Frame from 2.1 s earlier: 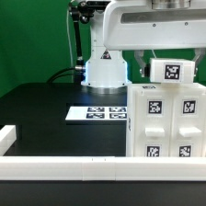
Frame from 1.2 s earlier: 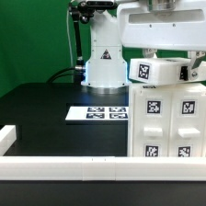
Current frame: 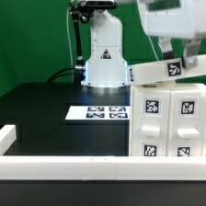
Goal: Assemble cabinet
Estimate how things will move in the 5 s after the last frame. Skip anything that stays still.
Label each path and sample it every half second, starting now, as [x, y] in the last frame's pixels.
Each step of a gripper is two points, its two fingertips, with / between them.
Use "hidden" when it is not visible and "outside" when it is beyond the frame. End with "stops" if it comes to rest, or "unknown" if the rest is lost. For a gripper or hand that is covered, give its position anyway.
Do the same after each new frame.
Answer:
gripper: [170, 62]/[188, 67] [165, 59]/[196, 59] [159, 55]/[200, 53] [158, 57]/[197, 52] [162, 56]/[190, 50] [172, 55]/[179, 49] [176, 56]/[167, 51] [181, 63]/[156, 58] [176, 70]/[152, 64] [168, 61]/[162, 60] [165, 57]/[164, 57]

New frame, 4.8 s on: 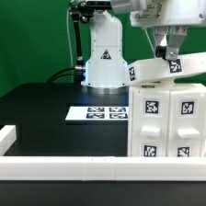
white cabinet top block with tags: [166, 68] [167, 70] [168, 71] [168, 71] [168, 71] [167, 71] [168, 71] [169, 72] [165, 73] [172, 73] [173, 74]
gripper: [167, 59]/[163, 58] [165, 53]/[165, 53] [164, 56]/[160, 55] [164, 62]/[161, 55] [163, 73]/[162, 64] [163, 76]/[164, 68] [155, 74]/[174, 70] [149, 74]/[181, 71] [151, 72]/[186, 74] [160, 72]/[190, 75] [168, 74]/[184, 76]

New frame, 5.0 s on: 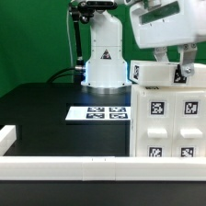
gripper: [168, 74]/[184, 76] [168, 75]/[185, 77] [164, 62]/[195, 62] [160, 63]/[198, 60] [156, 57]/[198, 54] [161, 55]/[191, 53] [169, 58]/[183, 55] [181, 67]/[171, 64] [176, 74]/[168, 69] [171, 73]/[172, 70] [157, 72]/[182, 70]

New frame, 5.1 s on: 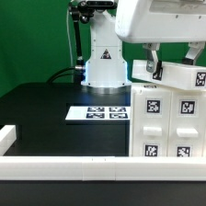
white cabinet top block with tags: [173, 75] [177, 75] [173, 75] [175, 75] [176, 77] [172, 77] stops
white cabinet body with two doors: [169, 126] [170, 124] [170, 125] [171, 125] [173, 127] [171, 127] stops
gripper: [157, 72]/[183, 70] [157, 70]/[191, 70] [157, 71]/[192, 73] [162, 70]/[192, 73] [169, 72]/[186, 75] [164, 69]/[189, 73] [161, 58]/[200, 60] [159, 57]/[202, 56] [166, 59]/[200, 56] [179, 62]/[190, 57] [184, 63]/[179, 58]

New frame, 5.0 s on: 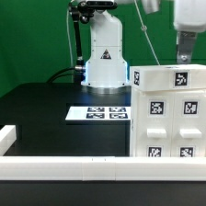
white cabinet top block with tags: [172, 77] [172, 77] [172, 77] [172, 77] [171, 77] [171, 77] [171, 77] [178, 77] [173, 76] [177, 77] [175, 78]
gripper: [184, 63]/[179, 58] [187, 72]/[166, 66] [182, 71]/[161, 65] [179, 78]/[159, 70] [174, 80]/[159, 73] [162, 79]/[168, 73] [154, 79]/[178, 75] [157, 75]/[192, 75] [159, 74]/[195, 76] [167, 75]/[195, 78] [172, 76]/[187, 80]

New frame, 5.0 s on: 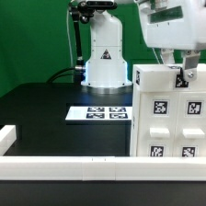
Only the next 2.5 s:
white cabinet top block with tags: [175, 78] [174, 78] [171, 79] stops
white cabinet body with two doors: [173, 127] [171, 127] [169, 127] stops
gripper: [172, 76]/[187, 80] [177, 76]/[181, 80] [178, 75]/[183, 80] [182, 53]/[190, 53] [183, 54]/[191, 54] [183, 54]/[193, 54]

